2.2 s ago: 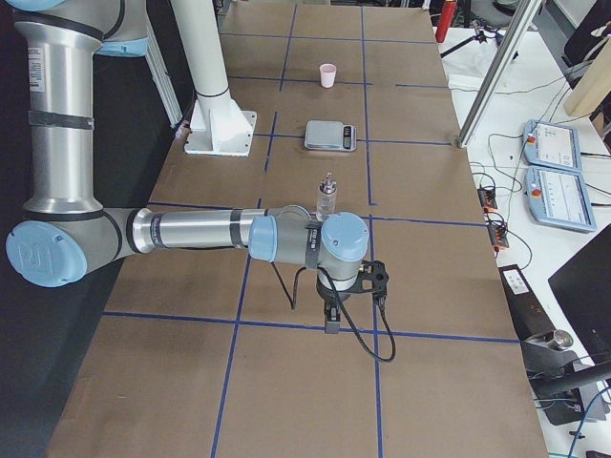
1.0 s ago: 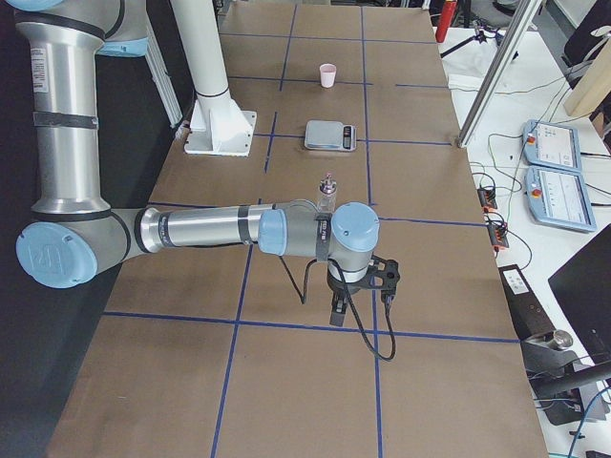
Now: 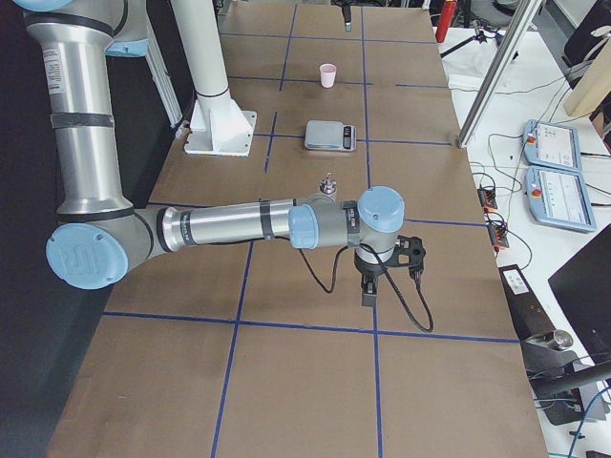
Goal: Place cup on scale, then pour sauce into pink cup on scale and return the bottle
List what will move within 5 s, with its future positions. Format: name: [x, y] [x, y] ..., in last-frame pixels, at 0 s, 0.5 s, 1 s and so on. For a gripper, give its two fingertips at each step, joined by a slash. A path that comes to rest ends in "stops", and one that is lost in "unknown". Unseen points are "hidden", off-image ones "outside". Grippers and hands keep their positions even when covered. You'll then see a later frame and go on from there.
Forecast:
pink cup: [327, 75] [327, 75] [327, 75] [327, 75] [327, 75] [327, 75] [329, 69] [331, 70] [332, 86] [332, 103] [332, 116]
robot's left gripper: [349, 26]/[350, 32] [332, 45]/[336, 53] [332, 55]/[336, 63] [330, 60]/[334, 69] [328, 63]/[331, 72] [328, 67]/[329, 73] [328, 69]/[328, 69] [332, 59]/[332, 60] [333, 76]/[333, 76] [328, 101]/[329, 102] [328, 111]/[329, 111]
robot's right gripper: [367, 268]/[366, 301] [373, 259]/[374, 291] [374, 255]/[375, 287] [375, 251]/[376, 283] [375, 247]/[376, 279] [375, 246]/[377, 278] [375, 242]/[377, 274] [374, 239]/[376, 271] stops

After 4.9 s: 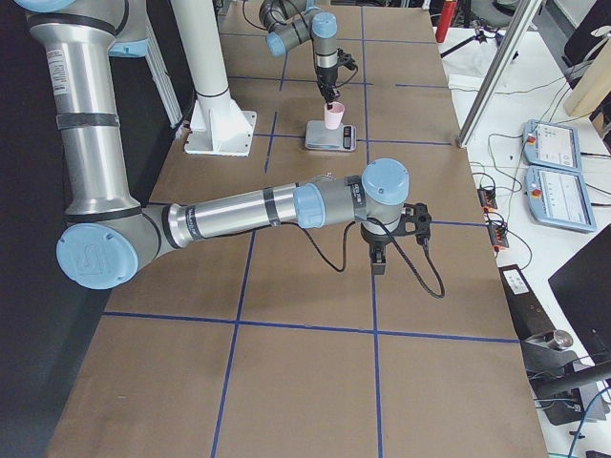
robot's left gripper: [329, 110]/[329, 110] [323, 114]/[324, 115] [321, 116]/[321, 117] [317, 105]/[323, 114] [328, 76]/[336, 85] [348, 43]/[355, 52] [360, 20]/[365, 29] outside/[370, 8] outside stops
robot's right gripper: [374, 236]/[376, 268] [374, 235]/[376, 268] [374, 235]/[376, 267] [374, 228]/[376, 260] [352, 187]/[351, 217] [318, 142]/[313, 166] [304, 148]/[300, 171] [306, 164]/[304, 185] [311, 181]/[311, 200] [318, 184]/[318, 202] [324, 186]/[324, 204]

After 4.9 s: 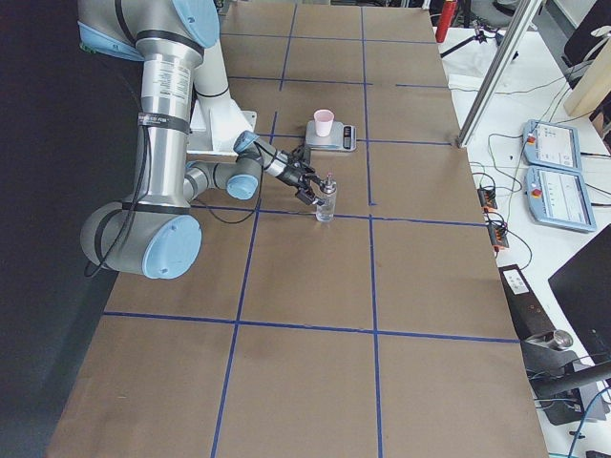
clear glass sauce bottle: [327, 200] [327, 200] [327, 200] [327, 196] [331, 176] [339, 150] [345, 133] [348, 127] stops
robot's right gripper: [323, 185]/[323, 203] [326, 191]/[326, 208] [327, 193]/[327, 210] [331, 197]/[331, 209] [334, 176]/[336, 187] [341, 151]/[347, 159] [347, 131]/[355, 132] [349, 132]/[357, 127] [347, 134]/[355, 125] [349, 137]/[355, 123] [351, 133]/[355, 117]

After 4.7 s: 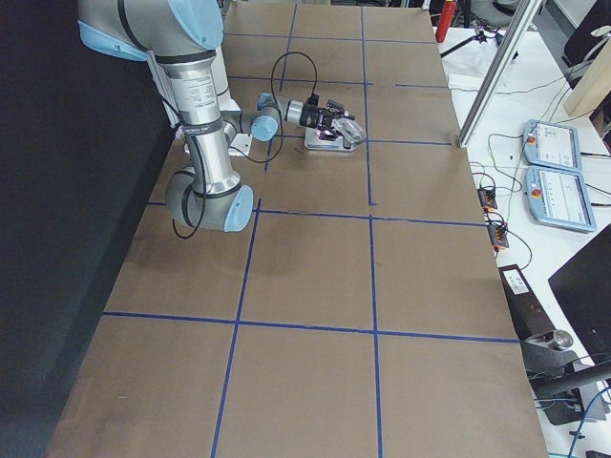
clear glass sauce bottle: [347, 128] [347, 124] [346, 120] [345, 117] [344, 115] [342, 119] [341, 119] [340, 111] [348, 119] [357, 132] [353, 152]
robot's right gripper: [350, 136]/[355, 120] [352, 130]/[356, 113] [353, 122]/[356, 104] [351, 121]/[353, 102] [348, 123]/[351, 105] [346, 131]/[350, 115] [344, 128]/[349, 114] [341, 118]/[347, 112] [344, 117]/[349, 119] [358, 134]/[362, 141] [361, 150]/[361, 160]

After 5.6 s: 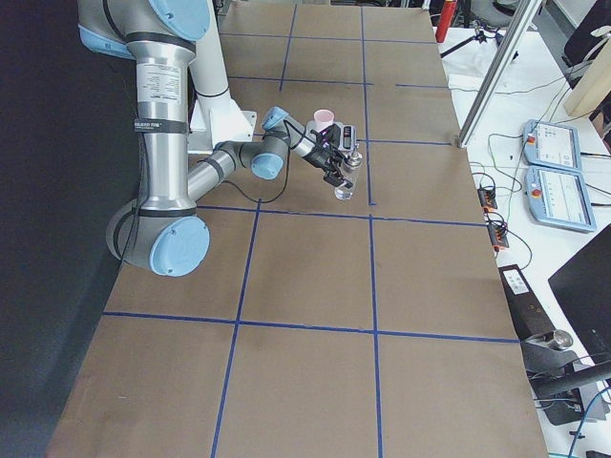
clear glass sauce bottle: [348, 175] [344, 182] [340, 189] [338, 193] [336, 195] stops
robot's right gripper: [352, 173]/[351, 186] [345, 183]/[344, 196] [343, 188]/[342, 201] [341, 192]/[340, 205] [340, 193]/[339, 206] [339, 195]/[338, 208] [339, 192]/[337, 209] [332, 189]/[330, 208] [313, 195]/[311, 212] [293, 184]/[288, 199] [297, 152]/[294, 163]

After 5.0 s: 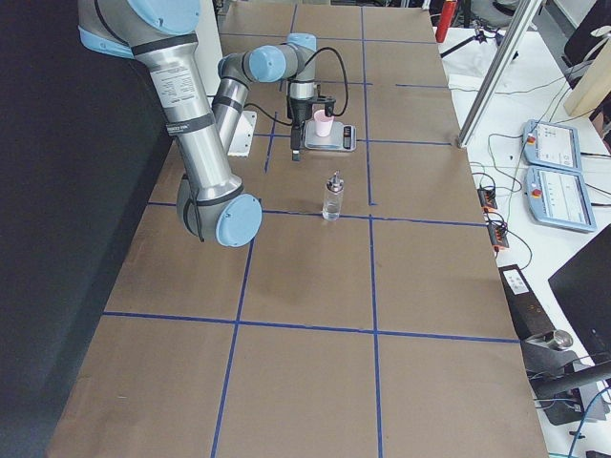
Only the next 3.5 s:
robot's left gripper: outside outside outside outside outside outside/[346, 0] outside/[341, 3] outside/[342, 2]
robot's right gripper: [298, 151]/[295, 163] [327, 153]/[329, 169] [356, 192]/[359, 218] [354, 263]/[361, 295] [348, 286]/[353, 319] [344, 285]/[349, 318] [344, 284]/[348, 317] [341, 287]/[344, 320]

